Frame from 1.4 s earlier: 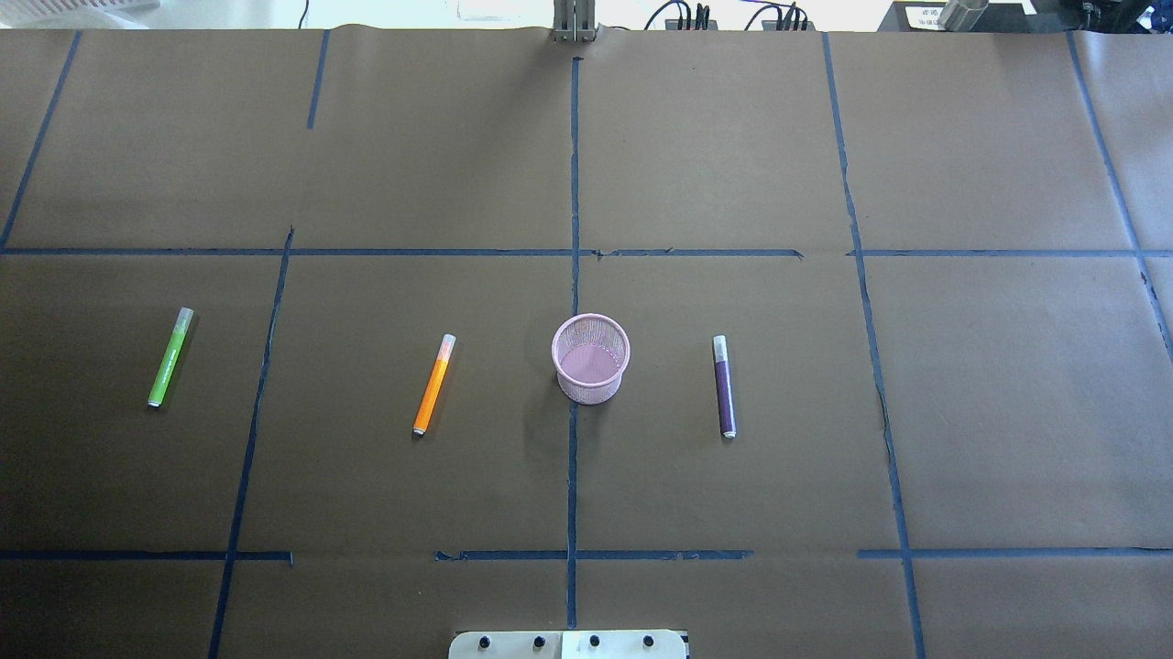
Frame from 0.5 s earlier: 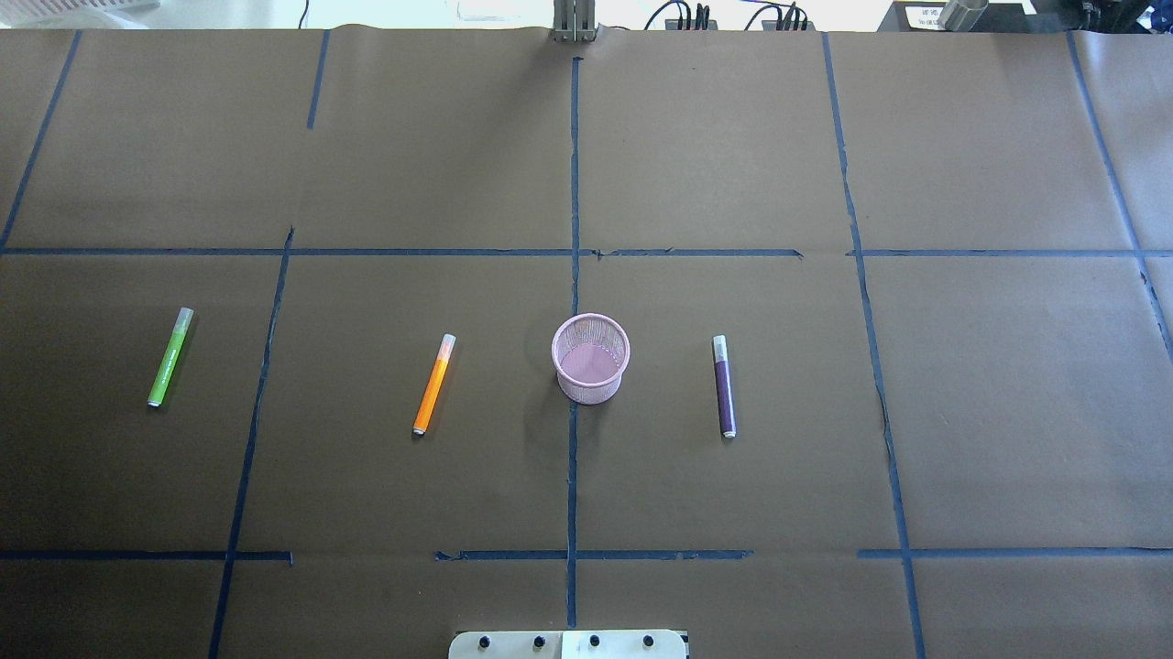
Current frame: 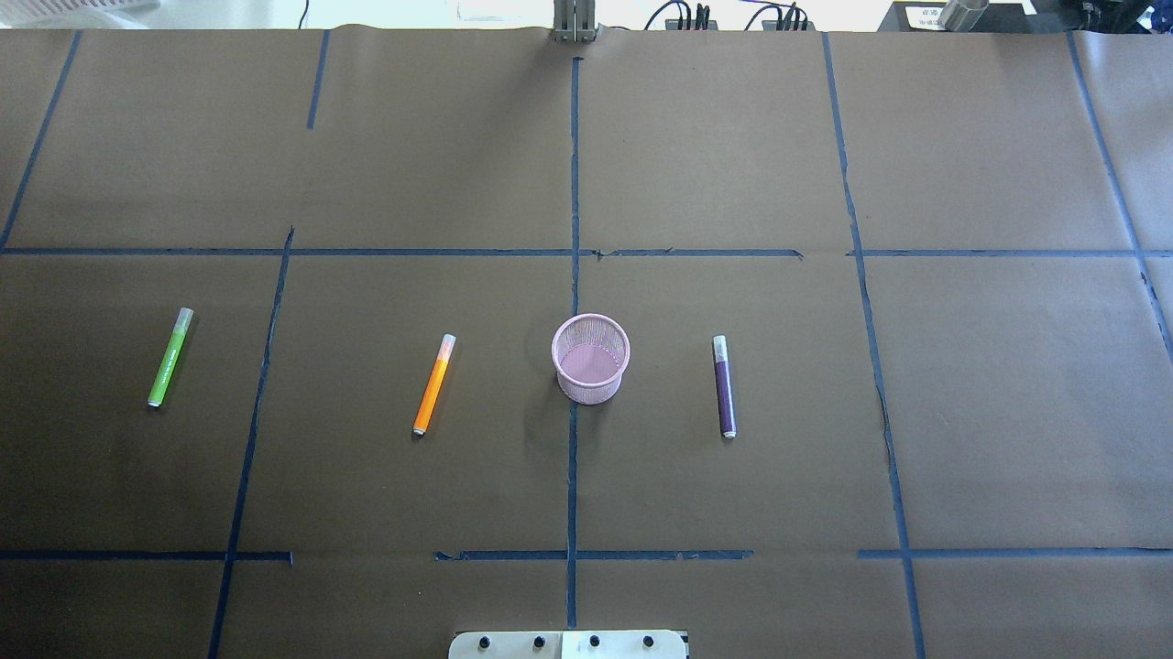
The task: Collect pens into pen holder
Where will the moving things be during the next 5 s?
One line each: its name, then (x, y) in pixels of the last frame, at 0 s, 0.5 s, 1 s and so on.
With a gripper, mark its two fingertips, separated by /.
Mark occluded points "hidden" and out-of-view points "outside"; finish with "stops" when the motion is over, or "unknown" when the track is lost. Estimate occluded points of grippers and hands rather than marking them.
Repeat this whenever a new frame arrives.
green highlighter pen: (170, 357) (170, 357) (170, 357) (170, 357) (170, 357) (178, 345) (187, 331) (202, 311) (297, 278) (446, 283) (541, 296)
robot's left gripper: outside (42, 285)/(106, 301) (129, 326)/(192, 336) (146, 333)/(207, 342) (170, 337)/(188, 340) (168, 339)/(187, 341) (179, 330)/(191, 331) (222, 267)/(234, 270) (290, 221)/(303, 223) (442, 261)/(456, 262) (535, 268)/(549, 269)

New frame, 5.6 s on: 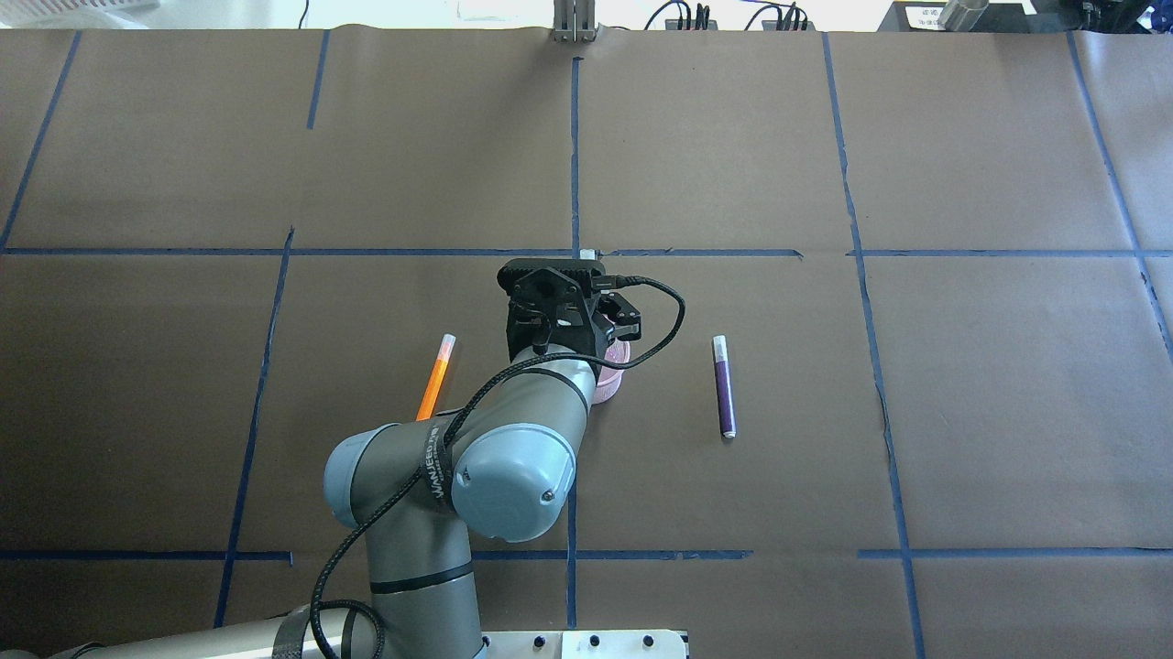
green highlighter pen: (588, 308) hidden (592, 348) stops
robot's left gripper: (581, 283)/(597, 283) (559, 294)/(622, 297) (544, 313)/(621, 321) (466, 328)/(542, 336) (382, 309)/(459, 323) (369, 303)/(445, 318) stops

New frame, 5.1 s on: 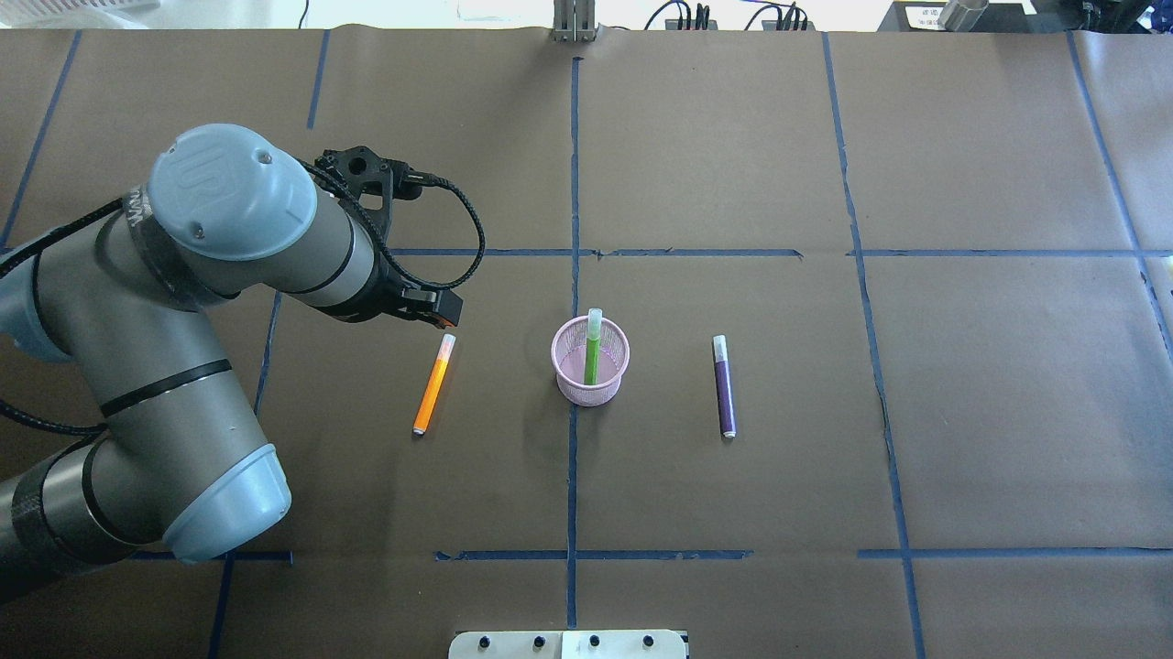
yellow highlighter pen: hidden (1111, 216) (1015, 197) (882, 221) (712, 277) (607, 305) (599, 318) (590, 348) stops
robot's left gripper: (364, 306)/(441, 320) (365, 316)/(442, 330) (337, 306)/(415, 312) (331, 299)/(410, 303) (331, 299)/(410, 303) (331, 299)/(410, 303) (334, 301)/(413, 303) (335, 303)/(414, 305) (342, 311)/(420, 312) (382, 335)/(452, 334) (409, 362)/(466, 362)
robot's right gripper: (1168, 282)/outside (1095, 209)/(1105, 204) (948, 181)/(958, 178) (827, 215)/(838, 212) (691, 273)/(703, 271) (599, 291)/(613, 290) (597, 300)/(611, 299) (573, 305)/(610, 305) (561, 292)/(638, 295) (644, 267)/(723, 274) (692, 256)/(771, 259)

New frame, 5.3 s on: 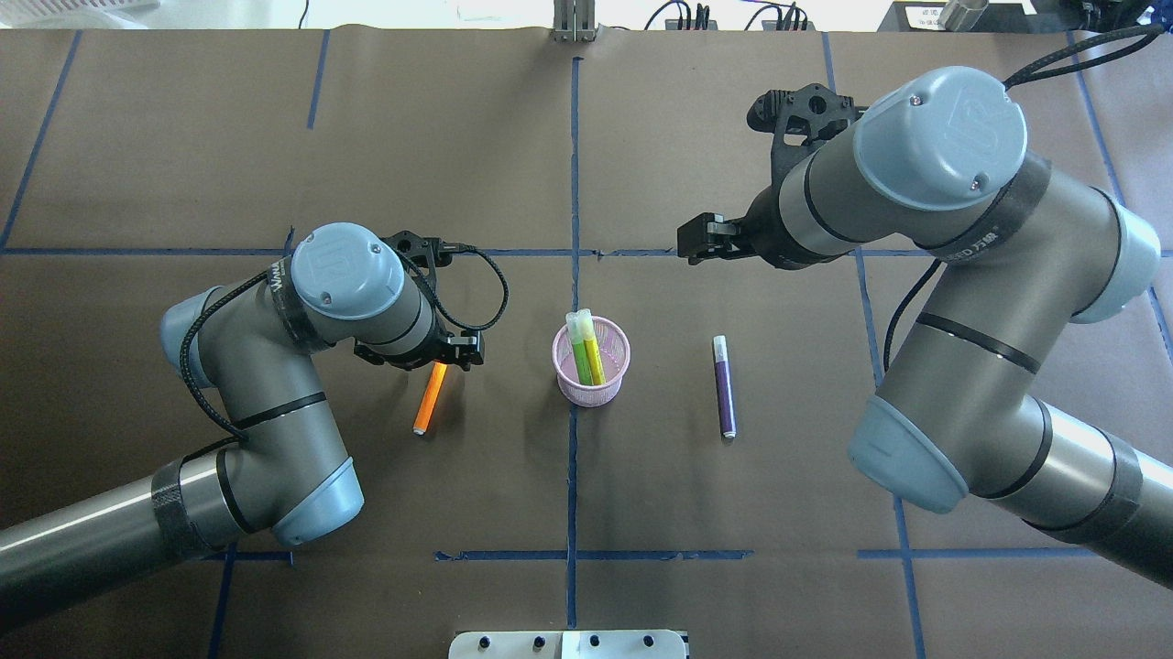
orange highlighter pen: (434, 384) (434, 384) (436, 384) (444, 369) (471, 323) (517, 313) (562, 303) (586, 316) (592, 336) (596, 346) (596, 346)
robot's left gripper: (420, 367)/(459, 367) (423, 368)/(456, 369) (432, 369)/(446, 369) (440, 356)/(452, 356) (476, 276)/(489, 277) (546, 231)/(560, 232) (574, 245)/(588, 246) (579, 276)/(593, 277) (578, 289)/(609, 293) (561, 292)/(638, 301) (541, 296)/(620, 310)

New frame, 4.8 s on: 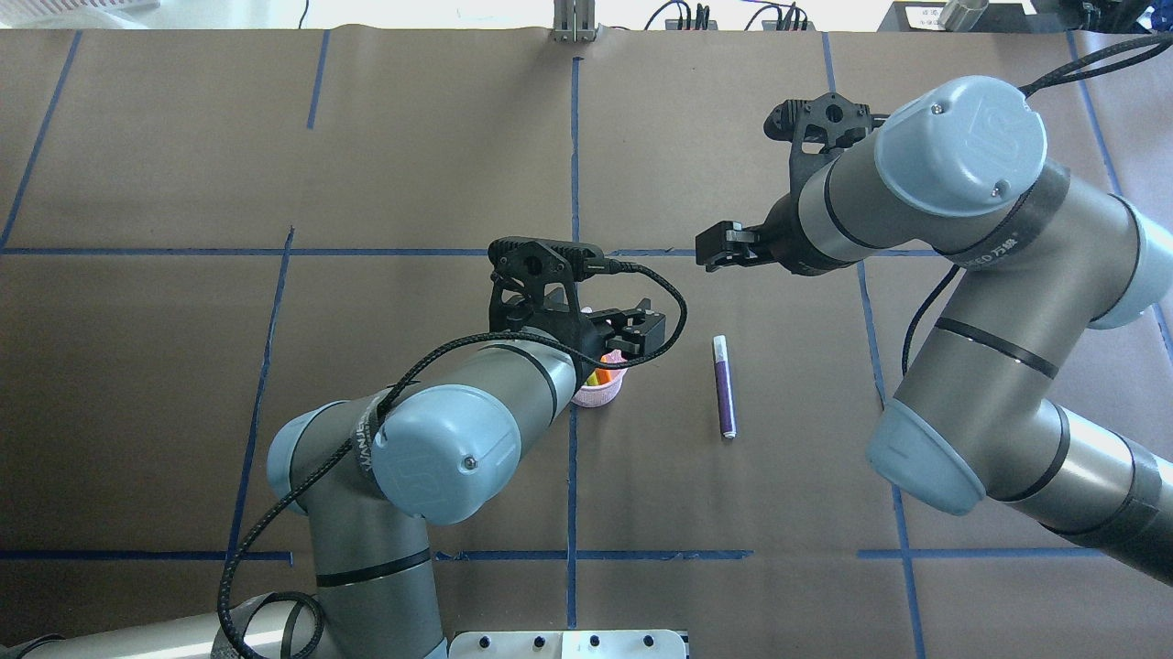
purple highlighter pen: (724, 386) (724, 386) (724, 386) (724, 386) (724, 386) (724, 386) (724, 386) (724, 386) (724, 386) (725, 386) (719, 363)
robot's left gripper: (562, 296)/(641, 309) (484, 295)/(563, 308) (400, 310)/(478, 322) (378, 307)/(456, 318) stops
robot's right gripper: (712, 264)/(789, 265) (724, 270)/(801, 271) (745, 307)/(821, 307) (726, 333)/(798, 331) (714, 351)/(777, 350) (709, 353)/(759, 352) (704, 355)/(744, 354) (706, 364)/(741, 363) (705, 372)/(738, 371) (714, 374)/(732, 373) (714, 353)/(726, 353)

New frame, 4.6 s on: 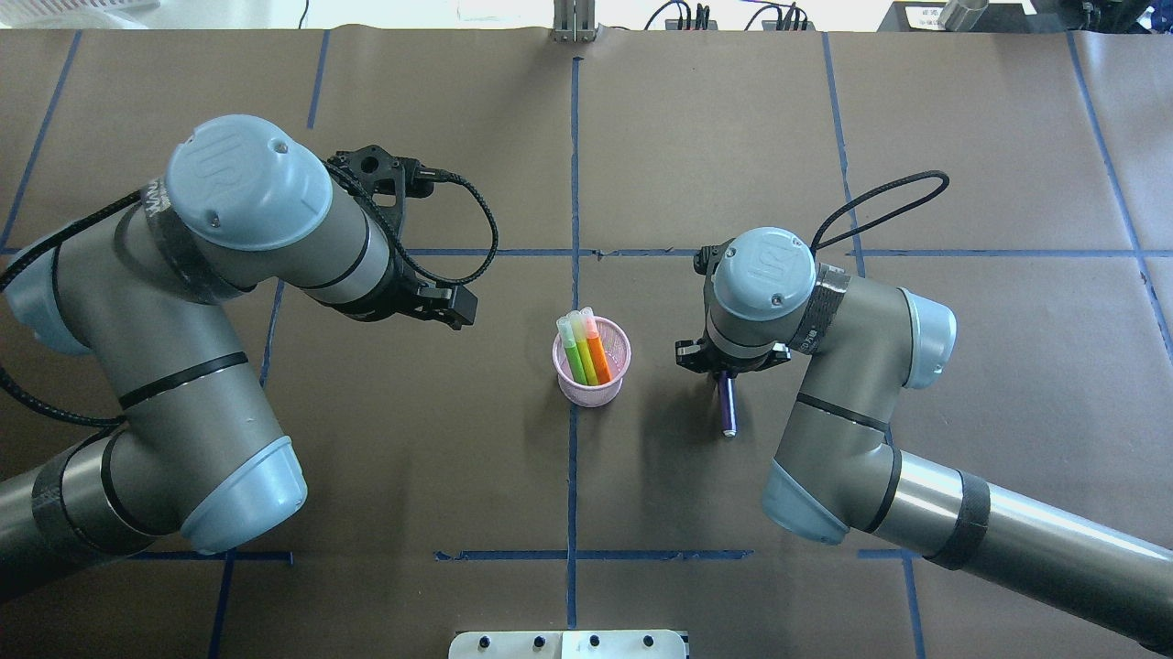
purple highlighter pen: (726, 386) (717, 356) (699, 284) (668, 296) (637, 313) hidden hidden (612, 348) stops
robot's left gripper: (379, 310)/(456, 321) (380, 310)/(457, 321) (377, 311)/(455, 321) (370, 314)/(447, 324) (370, 314)/(447, 325) (371, 314)/(448, 324) (372, 313)/(449, 324) (372, 313)/(449, 324) (349, 297)/(427, 306) (220, 252)/(293, 272) (26, 222)/(95, 251)
robot's right gripper: (717, 372)/(731, 372) (710, 343)/(723, 343) (692, 270)/(707, 271) (653, 238)/(668, 241) (625, 284)/(640, 287) (617, 304)/(633, 307) (584, 314)/(632, 325) (581, 303)/(657, 322) (647, 288)/(726, 298) (805, 268)/(882, 258) (1049, 255)/(1116, 226)

